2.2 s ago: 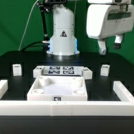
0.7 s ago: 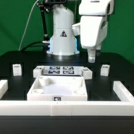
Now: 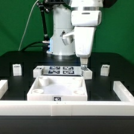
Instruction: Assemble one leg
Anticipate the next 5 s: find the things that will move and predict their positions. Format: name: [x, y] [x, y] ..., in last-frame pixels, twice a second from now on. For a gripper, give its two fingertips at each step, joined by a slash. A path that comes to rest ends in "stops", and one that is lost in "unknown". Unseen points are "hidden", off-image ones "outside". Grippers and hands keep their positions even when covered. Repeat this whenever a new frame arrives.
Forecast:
white square tabletop: [58, 89] [58, 89] [58, 89] [58, 89] [58, 89] [55, 90] [60, 90] [70, 91] [79, 91] [90, 91] [93, 91]
gripper: [84, 68]/[85, 63] [79, 70]/[80, 65] [66, 77]/[68, 72] [62, 87]/[65, 80] [63, 86]/[64, 81] [63, 84]/[64, 83] [64, 84]/[64, 83] [77, 84]/[77, 84] [78, 84]/[78, 84] [89, 85]/[89, 84] [91, 85]/[91, 84]

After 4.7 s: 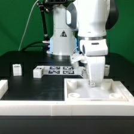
gripper: [92, 85]/[91, 84] [92, 87]/[90, 83] [92, 89]/[89, 81] [93, 75]/[92, 69] [93, 67]/[93, 63] [87, 66]/[99, 63] [87, 66]/[104, 63] [93, 63]/[111, 63] [94, 64]/[111, 64] [94, 64]/[111, 64] [97, 62]/[114, 62]

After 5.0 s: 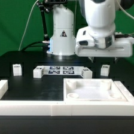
white table leg: [105, 70] [105, 70] [105, 70] [104, 70] [104, 70] [104, 65] [104, 60] [101, 60] [101, 60] [102, 59] [106, 58]
gripper: [97, 62]/[114, 62] [98, 66]/[114, 67] [96, 69]/[112, 70] [100, 69]/[109, 69] [101, 69]/[108, 69] [100, 64]/[107, 64] [101, 59]/[109, 59] [96, 63]/[103, 62] [97, 58]/[105, 58] [95, 59]/[103, 58] [100, 57]/[109, 56]

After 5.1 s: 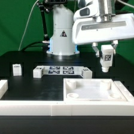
white table leg: [107, 58] [110, 61] [112, 64] [116, 70] [116, 74] [116, 77] [116, 81] [117, 84] [118, 85] stops
gripper: [102, 57]/[111, 56] [102, 56]/[111, 55] [106, 61]/[115, 60] [110, 70]/[120, 69] [109, 72]/[119, 71] [109, 77]/[119, 76] [110, 78]/[121, 77] [110, 82]/[120, 81] [107, 83]/[123, 81] [103, 83]/[126, 81] [103, 82]/[126, 80]

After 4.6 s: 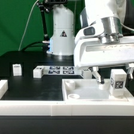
gripper: [103, 83]/[126, 81] [104, 81]/[127, 78] [107, 79]/[130, 74] [106, 80]/[129, 74] [110, 79]/[124, 76] [111, 79]/[122, 77] [110, 78]/[121, 78] [112, 77]/[121, 79] [107, 77]/[126, 80] [106, 80]/[131, 78] [107, 83]/[129, 78]

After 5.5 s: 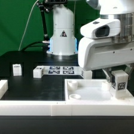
gripper: [113, 81]/[123, 79] [112, 81]/[123, 80] [113, 79]/[122, 81] [115, 79]/[122, 82] [110, 78]/[129, 82] [105, 80]/[131, 80] [106, 82]/[129, 78] [112, 81]/[123, 79] [112, 80]/[123, 80] [113, 79]/[122, 81] [116, 79]/[123, 82]

